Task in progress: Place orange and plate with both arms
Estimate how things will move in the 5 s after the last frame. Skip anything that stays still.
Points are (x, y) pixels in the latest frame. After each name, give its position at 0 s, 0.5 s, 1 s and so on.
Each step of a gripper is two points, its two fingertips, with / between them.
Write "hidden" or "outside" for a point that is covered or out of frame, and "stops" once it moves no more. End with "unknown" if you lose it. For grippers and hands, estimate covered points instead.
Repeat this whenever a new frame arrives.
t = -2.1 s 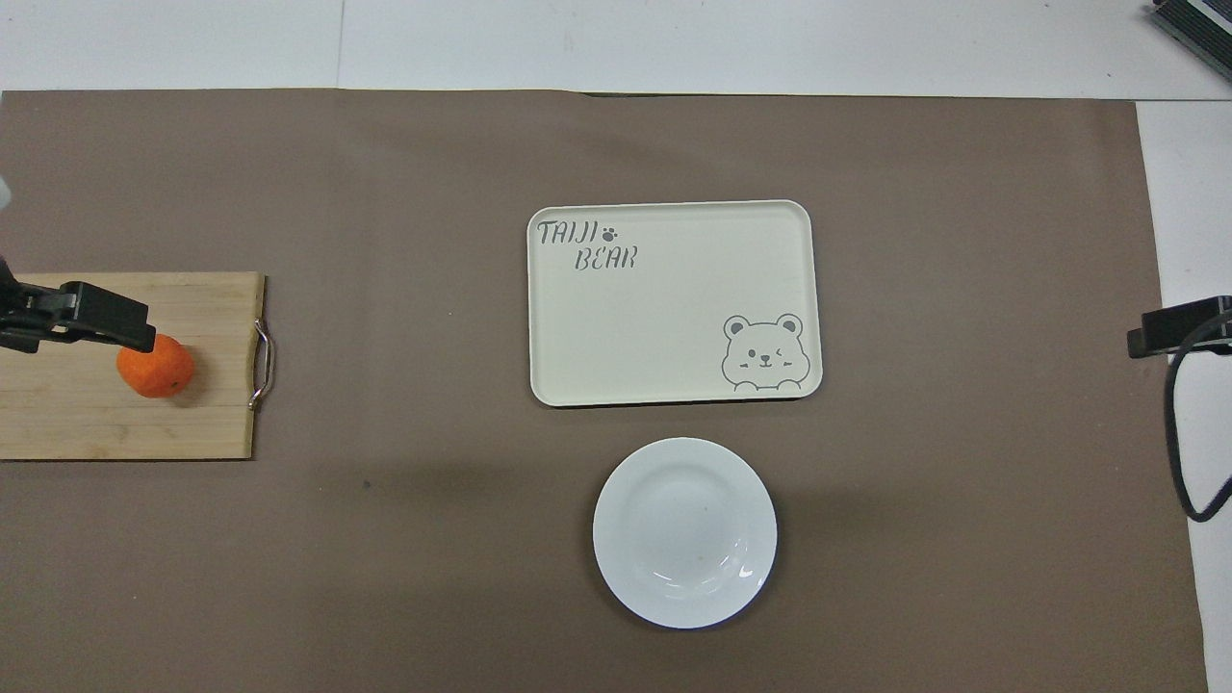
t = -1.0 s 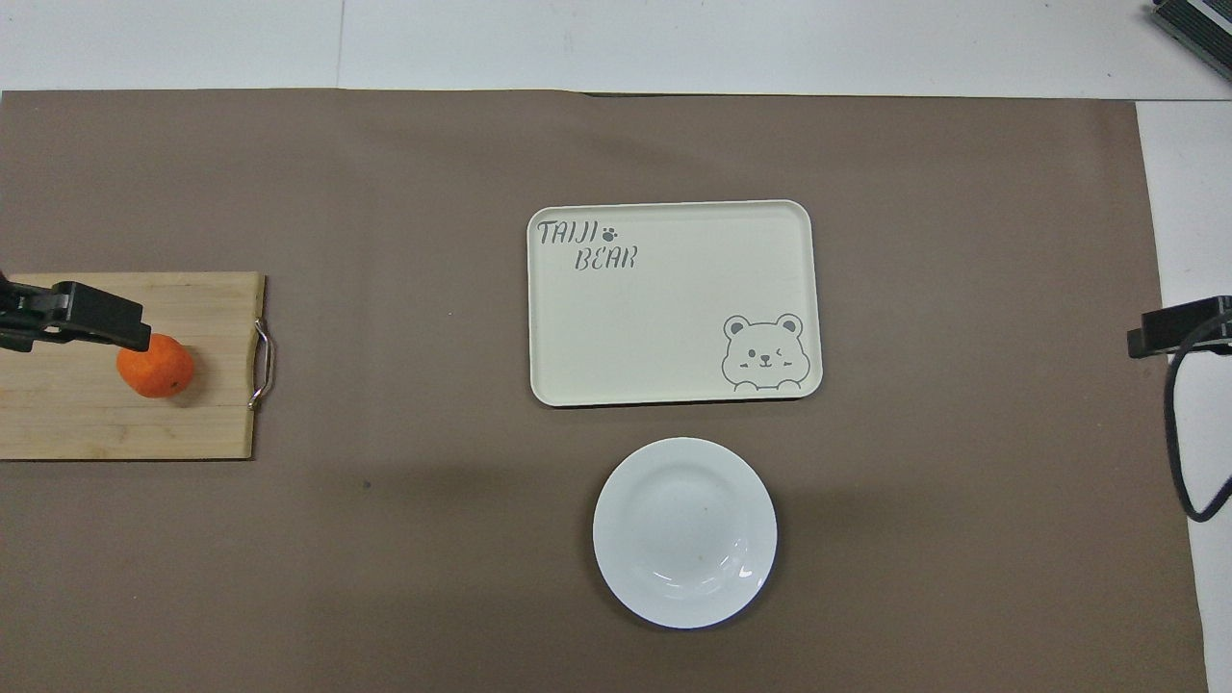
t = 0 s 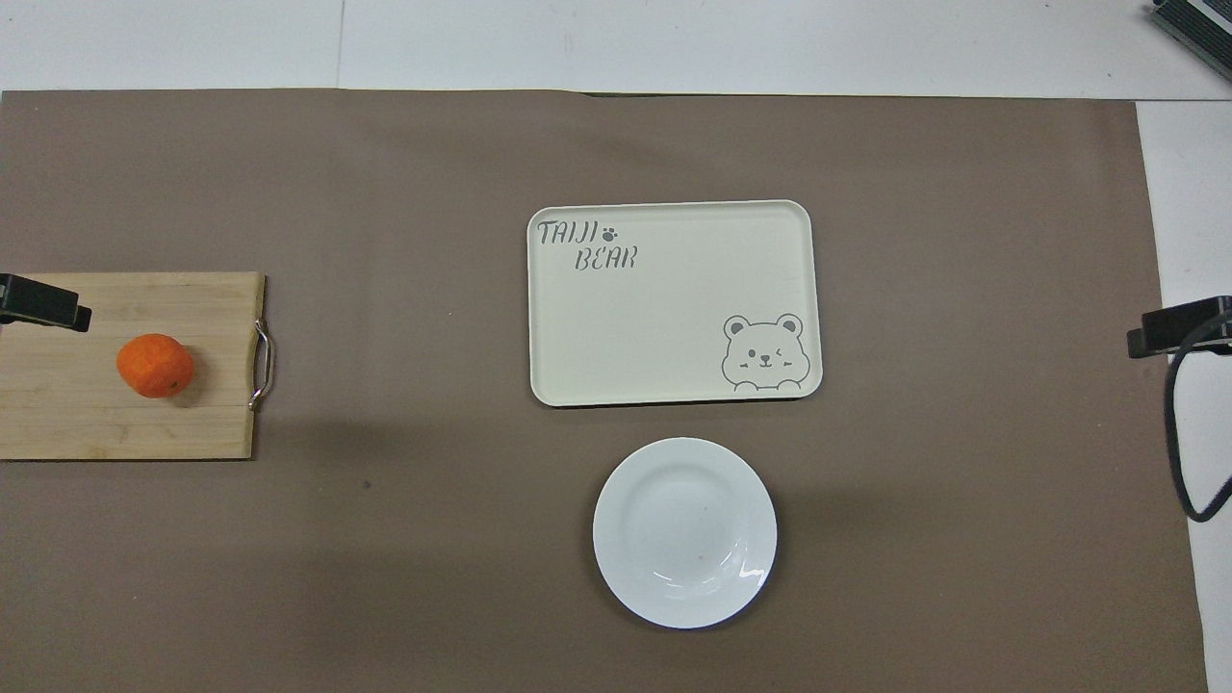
orange: (156, 366) (156, 366) (156, 366) (156, 366) (157, 367) (148, 356) (128, 332) (109, 326) (255, 347) (425, 443) hidden
robot's left gripper: (76, 318)/outside (101, 315)/(15, 310) (149, 330)/(74, 325) (181, 346)/(110, 342) (193, 364)/(134, 361) (185, 353)/(126, 350) (169, 327)/(101, 327) (151, 322)/(69, 324) (298, 337)/(216, 335) (473, 433)/(392, 430) (631, 503)/(560, 483)
robot's right gripper: outside/(1139, 344) outside/(1139, 344) outside/(1139, 344) outside/(1139, 344) outside/(1139, 344) outside/(1139, 345) outside/(1127, 344) outside/(1123, 343) (1226, 349)/(1117, 349) stops

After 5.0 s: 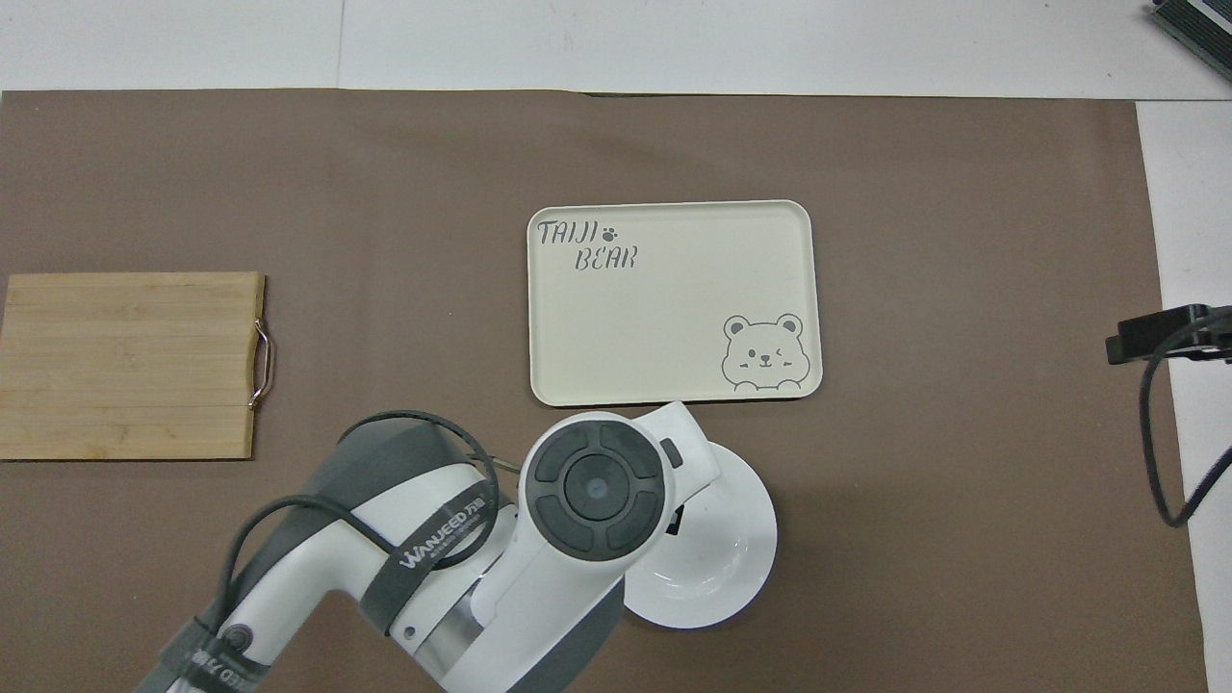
robot's left gripper: (633, 504)/(562, 484) (672, 514)/(608, 491) (697, 526)/(638, 501) (715, 539)/(658, 513) (720, 535)/(653, 506) (646, 480)/(567, 459) (514, 379)/(427, 368) (362, 303)/(271, 312) (291, 290)/(197, 306) (248, 292)/(152, 308) (162, 294)/(60, 293)
robot's right gripper: (1226, 350)/(1117, 350) (1224, 352)/(1115, 352) (1224, 353)/(1115, 353) (1224, 354)/(1115, 354) (1197, 358)/(1094, 357) (1039, 376)/(968, 367) (877, 403)/(831, 399) (802, 447)/(765, 451) (778, 471)/(748, 476) (749, 497)/(719, 502) (743, 507)/(723, 510)

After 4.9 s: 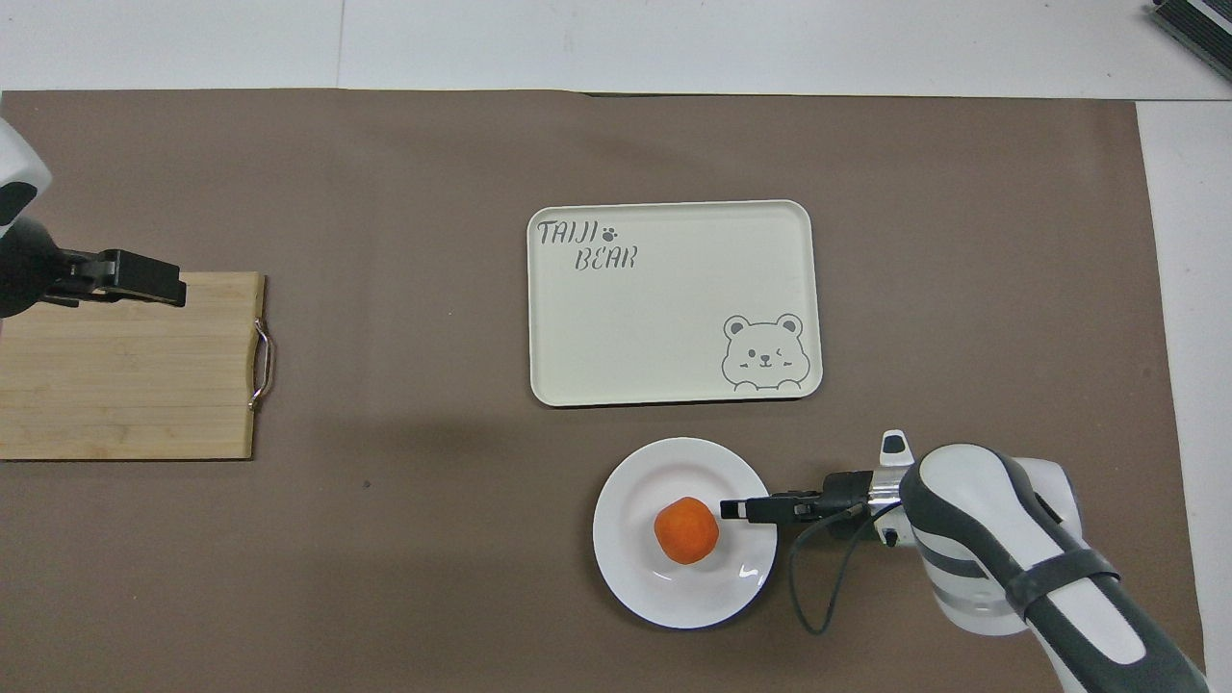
orange: (685, 529) (663, 516) (664, 488) (654, 442) (653, 352) (676, 285) stops
white round plate: (683, 531) (676, 531) (669, 501) (661, 458) (655, 377) (679, 310) stops
robot's left gripper: (173, 293)/(71, 294) (134, 311)/(28, 308) (133, 317)/(25, 325) (134, 322)/(24, 329) (121, 321)/(10, 330) stops
robot's right gripper: (747, 505)/(723, 509) (733, 510)/(731, 510) (727, 480)/(725, 480) (720, 439)/(718, 439) (717, 364)/(715, 363) (742, 299)/(741, 298) (729, 302)/(728, 302) (731, 303)/(730, 303) (740, 307)/(731, 305) (783, 293)/(747, 291) (854, 269)/(803, 268)

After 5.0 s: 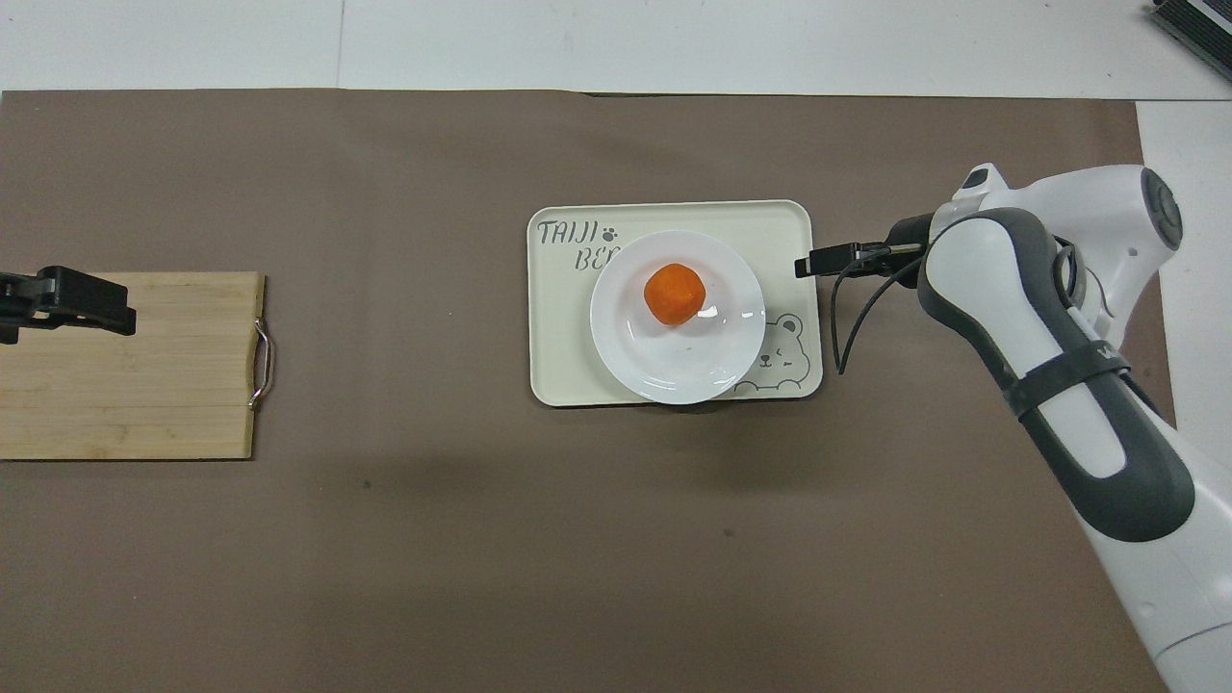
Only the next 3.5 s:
robot's right gripper: (855, 269)/(804, 268) (940, 286)/(873, 275) (1068, 307)/(988, 295) (1189, 320)/(1088, 310) outside/(1125, 325) (1220, 327)/(1112, 327) stops

